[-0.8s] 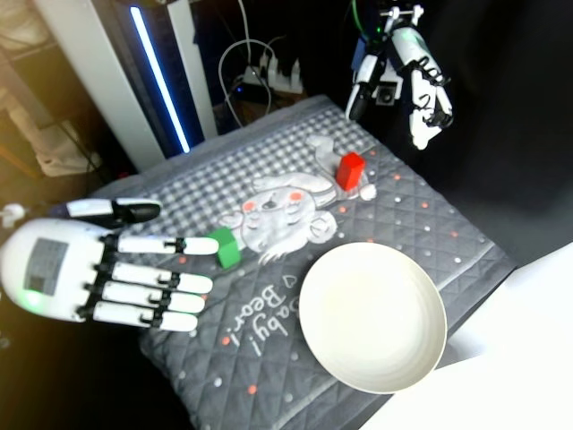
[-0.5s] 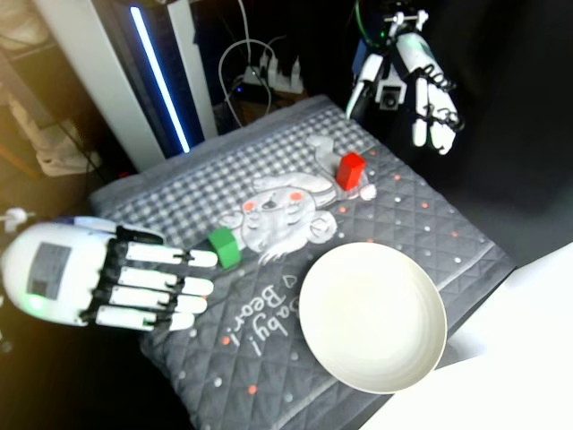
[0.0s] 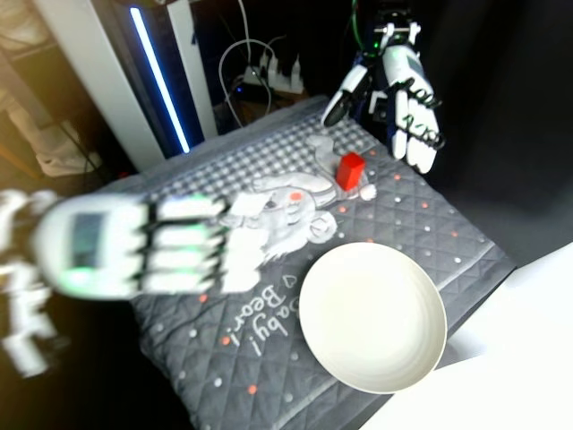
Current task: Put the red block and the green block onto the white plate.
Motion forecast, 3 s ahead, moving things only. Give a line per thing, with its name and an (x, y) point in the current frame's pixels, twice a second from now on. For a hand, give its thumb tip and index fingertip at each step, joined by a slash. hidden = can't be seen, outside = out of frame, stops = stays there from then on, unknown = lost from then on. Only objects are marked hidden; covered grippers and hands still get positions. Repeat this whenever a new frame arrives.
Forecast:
red block: (350, 171) (350, 171) (350, 171) (351, 174) (353, 177) (364, 228) (376, 279)
left robot hand: (186, 219)/(266, 201) (202, 226)/(278, 214) (210, 235)/(272, 230) (218, 243)/(261, 241) (226, 251)/(250, 252) (280, 253)/(336, 258) (335, 254)/(423, 263)
right robot hand: (325, 125)/(397, 158) (317, 140)/(374, 185) (323, 151)/(358, 195) (329, 163)/(351, 198) (335, 175)/(347, 200) (338, 198)/(372, 239) (342, 221)/(397, 278)

